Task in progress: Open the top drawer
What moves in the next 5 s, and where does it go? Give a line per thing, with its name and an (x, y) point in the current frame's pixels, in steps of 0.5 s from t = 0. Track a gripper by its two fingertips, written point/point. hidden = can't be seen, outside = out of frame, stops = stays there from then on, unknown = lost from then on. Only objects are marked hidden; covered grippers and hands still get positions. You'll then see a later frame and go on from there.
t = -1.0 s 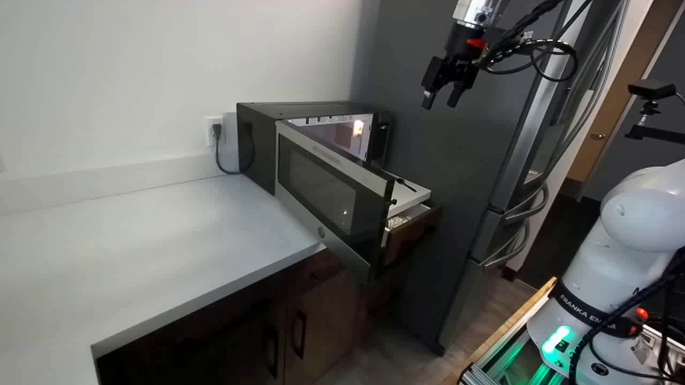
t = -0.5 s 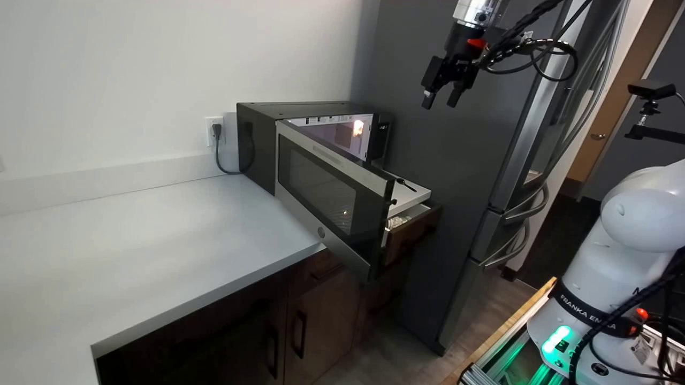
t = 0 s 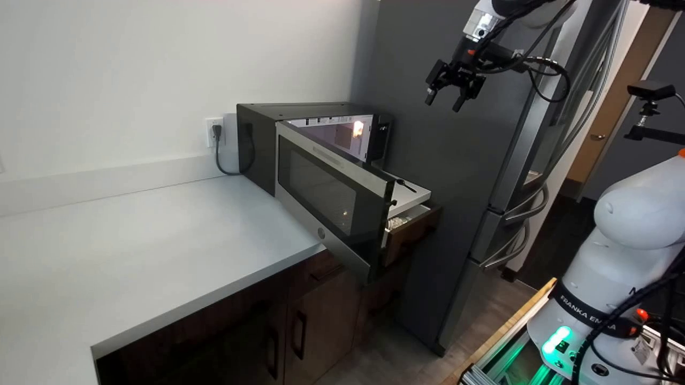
patterned paper cup: (394, 222) (394, 222) (394, 222) (394, 222) (394, 222) (394, 222) (394, 222) (395, 223) (397, 224) (400, 224) (408, 228)
gripper: (454, 111)/(429, 105) (454, 146)/(429, 136) (450, 157)/(425, 147) (443, 172)/(421, 161) (428, 189)/(419, 183) (419, 193)/(416, 191) (422, 204)/(422, 204) (420, 210)/(419, 210) (416, 217)/(416, 217) (419, 219)/(419, 219) (432, 225)/(432, 225)

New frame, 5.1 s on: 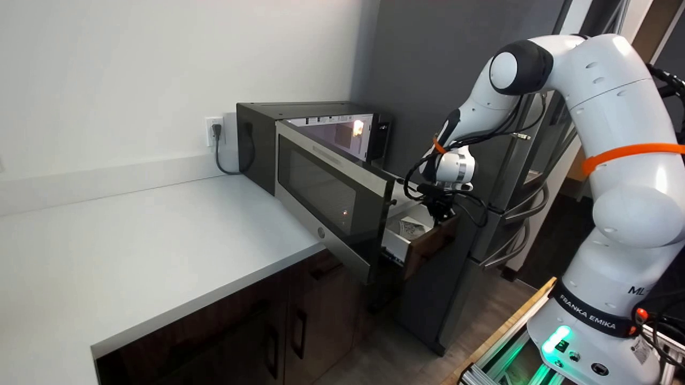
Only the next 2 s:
patterned paper cup: (411, 229) (421, 237) (426, 240) stops
gripper: (436, 227)/(436, 227) (451, 234)/(451, 234) (440, 211)/(440, 210) (441, 213)/(441, 213) (445, 213)/(433, 211)

